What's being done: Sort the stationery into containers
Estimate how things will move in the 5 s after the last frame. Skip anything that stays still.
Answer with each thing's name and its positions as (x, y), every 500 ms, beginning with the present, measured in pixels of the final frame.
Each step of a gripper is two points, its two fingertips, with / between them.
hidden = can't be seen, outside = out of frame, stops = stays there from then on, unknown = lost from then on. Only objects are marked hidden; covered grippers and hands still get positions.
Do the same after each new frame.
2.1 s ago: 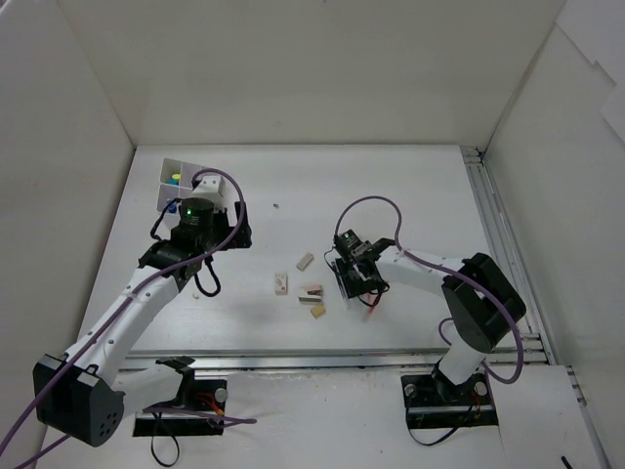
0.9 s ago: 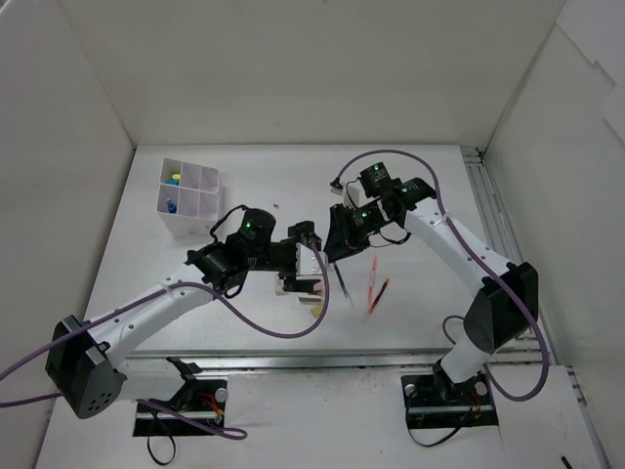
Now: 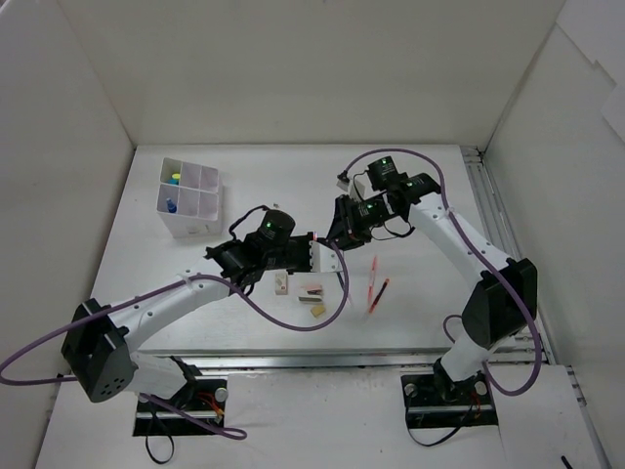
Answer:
black pen with clear cap: hidden (309, 201) hidden hidden hidden hidden hidden hidden (192, 182) stops
blue pen with clear cap: (342, 283) (342, 283) (342, 283) (342, 283) (342, 283) (342, 283) (342, 283) (342, 283) (330, 262) hidden hidden
robot's left gripper: (320, 250)/(320, 254) (299, 215)/(300, 218) (200, 143)/(203, 143) (196, 142)/(200, 142) (178, 156)/(198, 155) (171, 141)/(210, 139) (178, 216)/(216, 209) (180, 221)/(218, 215) (269, 207)/(290, 240) (314, 233)/(320, 270) (319, 258)/(319, 261)
robot's right gripper: (321, 252)/(324, 254) (328, 233)/(354, 237) (362, 234)/(393, 238) (380, 233)/(414, 235) (389, 244)/(424, 248) (347, 280)/(380, 273) (332, 293)/(358, 282) (345, 293)/(347, 292) (333, 272)/(336, 270) (322, 269)/(324, 269) (320, 254)/(322, 254)

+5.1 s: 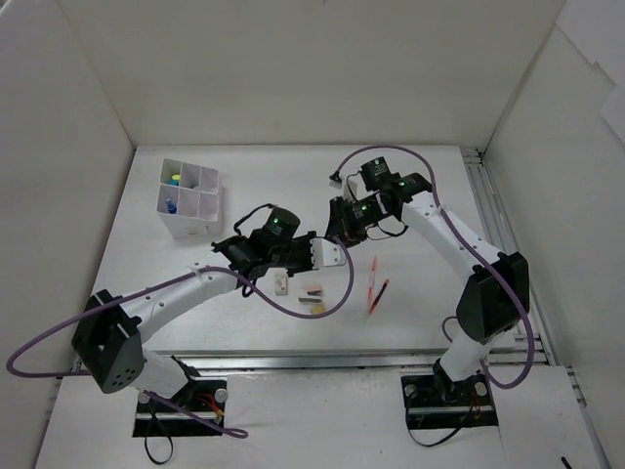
robot's left gripper: (319, 257)/(319, 261) (278, 202)/(280, 205) (198, 136)/(202, 136) (189, 151)/(194, 151) (183, 165)/(202, 164) (181, 133)/(216, 134) (258, 152)/(287, 161) (268, 180)/(291, 185) (277, 186)/(288, 187) (276, 191)/(280, 191) (284, 194)/(286, 194)
robot's right gripper: (320, 252)/(322, 253) (348, 205)/(379, 210) (377, 216)/(410, 225) (392, 220)/(425, 231) (395, 232)/(428, 243) (397, 241)/(430, 253) (398, 240)/(432, 252) (399, 241)/(432, 253) stops

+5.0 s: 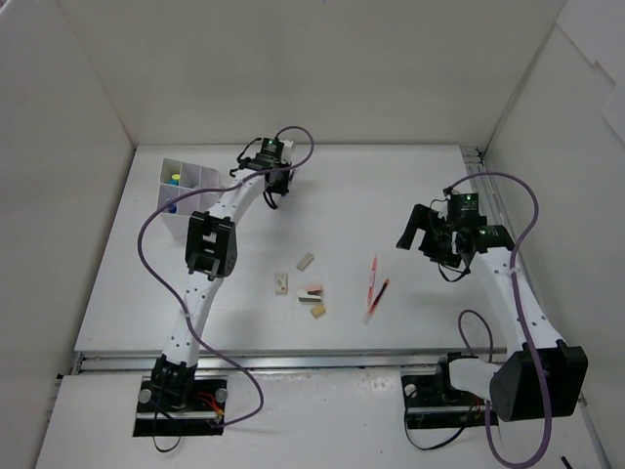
blue pen with clear cap: (291, 177) (305, 191) (313, 188) (320, 193) (320, 183) (314, 194) (307, 206) (306, 208) (296, 205) (213, 170) hidden
robot's left gripper: (285, 194)/(287, 195) (296, 205)/(298, 206) (302, 206)/(304, 207) (311, 211)/(312, 212) (310, 206)/(312, 206) (285, 201)/(311, 208) (280, 171)/(306, 178) (306, 181)/(310, 182) (299, 178)/(302, 178) (203, 143)/(207, 142) (182, 146)/(186, 145)
robot's right gripper: (399, 244)/(431, 257) (387, 238)/(418, 249) (341, 208)/(365, 218) (313, 192)/(332, 198) (310, 196)/(314, 197) (312, 207)/(314, 206) (306, 220)/(308, 219) (305, 217)/(307, 216) (294, 211)/(321, 201) (330, 213)/(360, 206) (353, 223)/(386, 217)

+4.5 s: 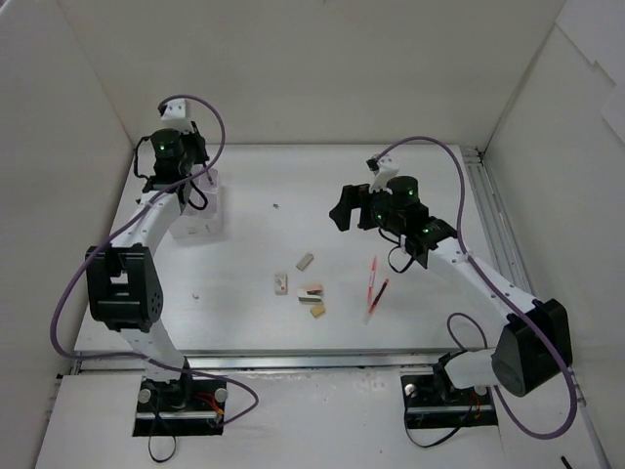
blue pen with clear cap: (205, 167) hidden hidden hidden hidden (194, 176) (194, 176) (194, 176) (194, 176) (194, 176) hidden
dark red pen: (377, 300) (377, 300) (377, 300) (377, 300) (377, 300) hidden (368, 267) (359, 253) (348, 242) hidden hidden
robot's left gripper: (199, 140)/(204, 140) (182, 146)/(186, 146) (164, 150)/(199, 146) (194, 174)/(226, 170) (202, 215)/(236, 211) (193, 216)/(229, 210) (254, 217)/(276, 244) (317, 237)/(321, 279) (330, 255)/(330, 259) (315, 228)/(316, 231) (196, 143)/(199, 144)
robot's right gripper: (332, 213)/(362, 206) (353, 224)/(387, 218) (360, 232)/(394, 230) (364, 279)/(393, 286) (361, 301)/(380, 306) (364, 315)/(367, 316) (368, 287)/(371, 287) (334, 274)/(336, 276) (329, 254)/(332, 256) (325, 222)/(350, 235) (366, 225)/(400, 234)

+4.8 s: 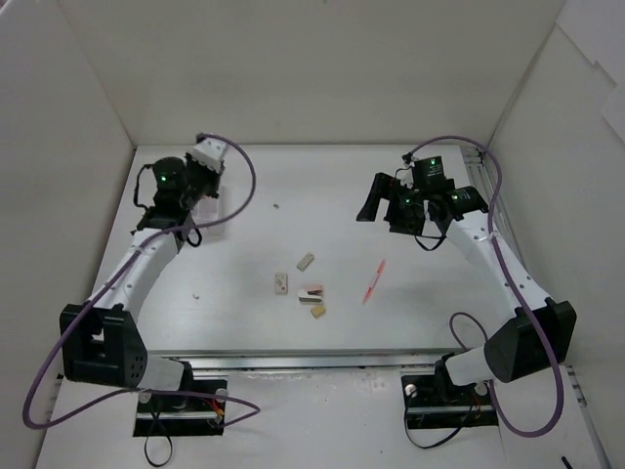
orange-pink pen: (374, 281) (374, 281) (374, 281) (374, 281) (374, 281) (368, 276) (346, 263) (320, 250) (305, 239) (285, 225) (225, 195)
robot's left gripper: (223, 166)/(226, 167) (191, 142)/(194, 142) (197, 159)/(201, 159) (185, 166)/(208, 165) (198, 165)/(234, 163) (197, 210)/(233, 205) (244, 215)/(274, 217) (283, 214)/(308, 216) (300, 216)/(306, 217) (283, 203)/(285, 203) (196, 140)/(199, 140)
robot's right gripper: (357, 218)/(389, 228) (378, 231)/(412, 240) (383, 237)/(417, 246) (387, 256)/(421, 266) (369, 268)/(398, 275) (367, 274)/(370, 275) (341, 250)/(344, 249) (313, 247)/(316, 245) (302, 232)/(305, 231) (281, 227)/(305, 211) (311, 230)/(340, 215)

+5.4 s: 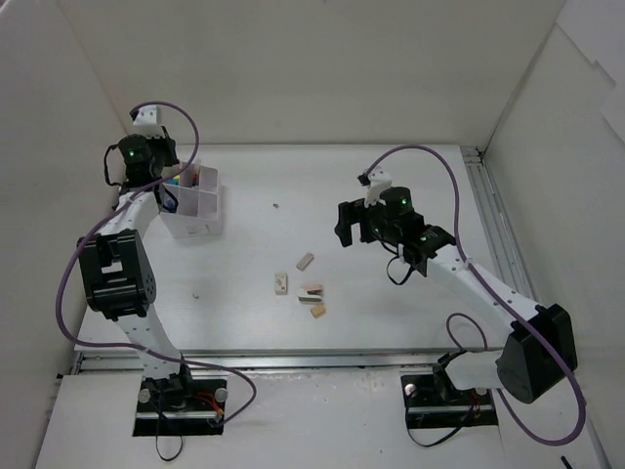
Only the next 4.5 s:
orange-pink pen: (180, 171) (186, 172) (192, 172) (192, 172) (192, 172) (192, 172) (192, 172) (192, 172) (192, 172) hidden
robot's left gripper: (171, 142)/(174, 142) (174, 157)/(191, 156) (169, 153)/(201, 150) (255, 229)/(286, 235) (292, 250)/(319, 266) (301, 260)/(308, 264) (297, 257)/(312, 267) (301, 261)/(305, 263) (225, 208)/(231, 209) (188, 193)/(193, 193)
robot's right gripper: (336, 229)/(368, 218) (344, 235)/(376, 226) (350, 247)/(383, 240) (354, 262)/(387, 260) (369, 272)/(402, 273) (379, 272)/(413, 275) (382, 271)/(417, 274) (389, 267)/(425, 270) stops

